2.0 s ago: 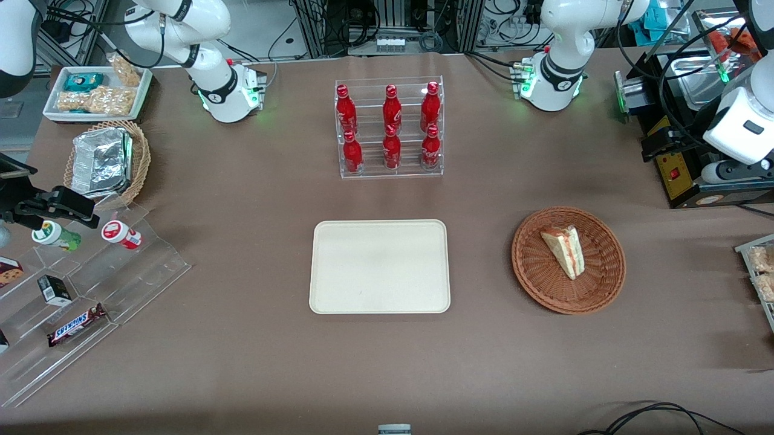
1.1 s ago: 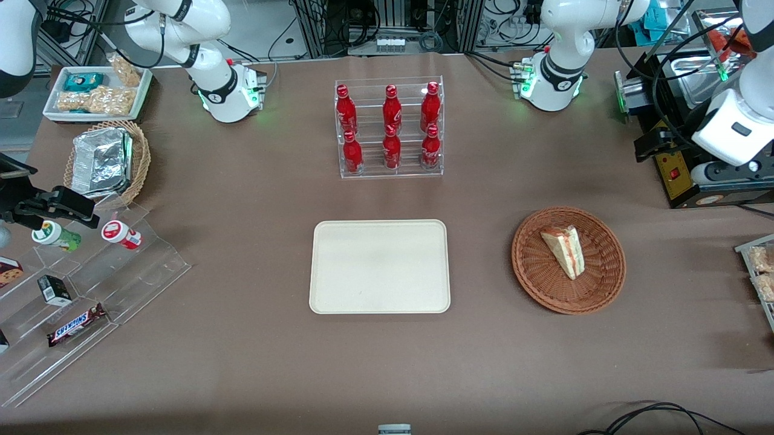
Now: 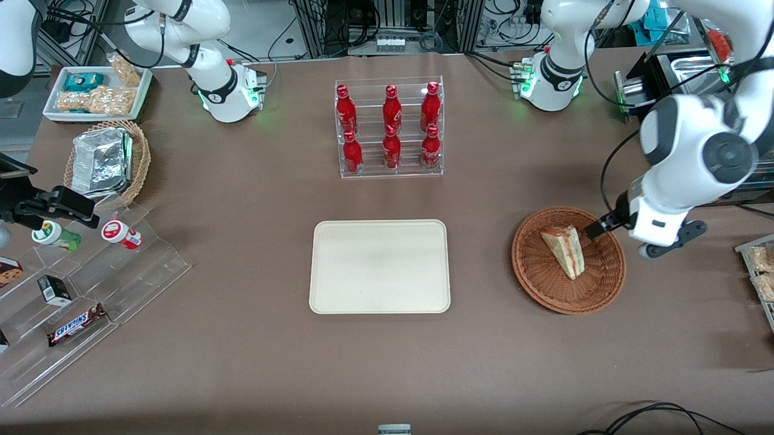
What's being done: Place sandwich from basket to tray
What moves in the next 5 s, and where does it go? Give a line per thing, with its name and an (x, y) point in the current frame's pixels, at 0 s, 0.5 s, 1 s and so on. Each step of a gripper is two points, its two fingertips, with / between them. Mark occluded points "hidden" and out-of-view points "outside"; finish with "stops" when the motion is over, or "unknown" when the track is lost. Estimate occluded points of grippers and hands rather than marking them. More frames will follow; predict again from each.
wrapped triangular sandwich: (564, 250) (564, 250) (564, 250) (558, 249) (550, 247) (542, 245) (452, 244) (400, 260) (388, 262) stops
gripper: (589, 235)/(621, 218) (570, 250)/(598, 232) (556, 249)/(584, 233) (552, 247)/(574, 233) (564, 249)/(570, 244) (547, 235)/(552, 232) (449, 228)/(455, 228) (400, 250)/(405, 249) (387, 252)/(392, 251) (382, 254)/(391, 253) (370, 256)/(398, 253)

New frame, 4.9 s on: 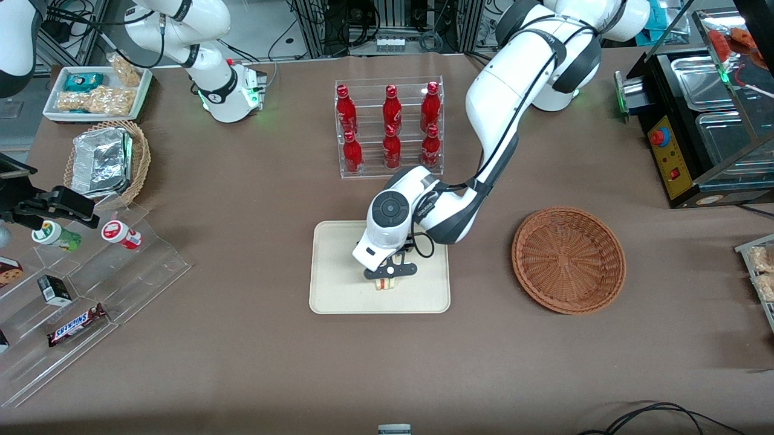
gripper: (372, 256)/(396, 253) (367, 258)/(401, 252) (431, 234)/(472, 227) (517, 193)/(561, 188) (610, 160)/(655, 153) (643, 144)/(690, 137) (651, 145)/(699, 141) (662, 146)/(712, 141) (663, 162)/(713, 156) (652, 166)/(701, 160) (643, 166)/(693, 161)

